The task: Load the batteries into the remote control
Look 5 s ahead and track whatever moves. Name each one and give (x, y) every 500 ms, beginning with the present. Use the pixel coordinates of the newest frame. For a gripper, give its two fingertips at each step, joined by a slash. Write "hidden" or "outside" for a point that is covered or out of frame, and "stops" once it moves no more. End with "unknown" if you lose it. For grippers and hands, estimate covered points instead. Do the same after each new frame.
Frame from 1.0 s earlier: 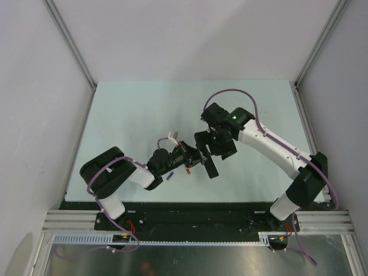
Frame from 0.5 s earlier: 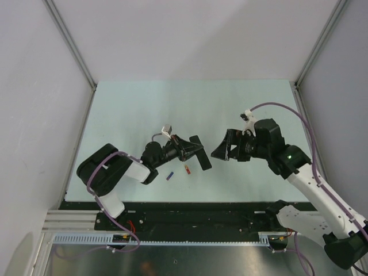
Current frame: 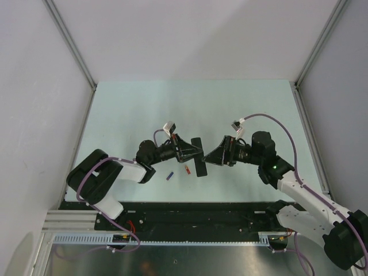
black remote control: (199, 157) (199, 157) (198, 156) (197, 156) (199, 159) (200, 161) (200, 165) (200, 171) (192, 142) (169, 143) (168, 144)
robot's left gripper: (203, 150)/(203, 150) (203, 150)/(203, 150) (202, 150)/(202, 150) (201, 150)/(201, 150) (203, 154)/(203, 153) (204, 156)/(204, 156) (204, 155)/(204, 155) (205, 171)/(205, 170) (195, 136)/(195, 136) (166, 137)/(167, 137) (167, 138)/(168, 138)
robot's right gripper: (203, 159)/(209, 159) (197, 167)/(200, 167) (195, 169)/(196, 169) (195, 168)/(195, 168) (197, 171)/(198, 171) (199, 173)/(199, 174) (199, 172)/(199, 172) (201, 160)/(203, 161) (218, 160)/(224, 159) (227, 160)/(236, 161) (229, 162)/(239, 162)

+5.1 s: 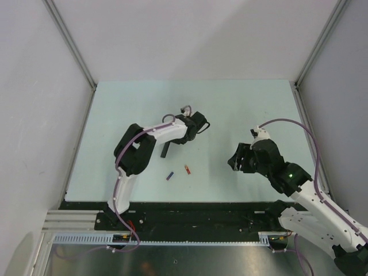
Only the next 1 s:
robot's left gripper: (167, 139)/(168, 139) (167, 138)/(181, 144) (135, 128)/(155, 124)

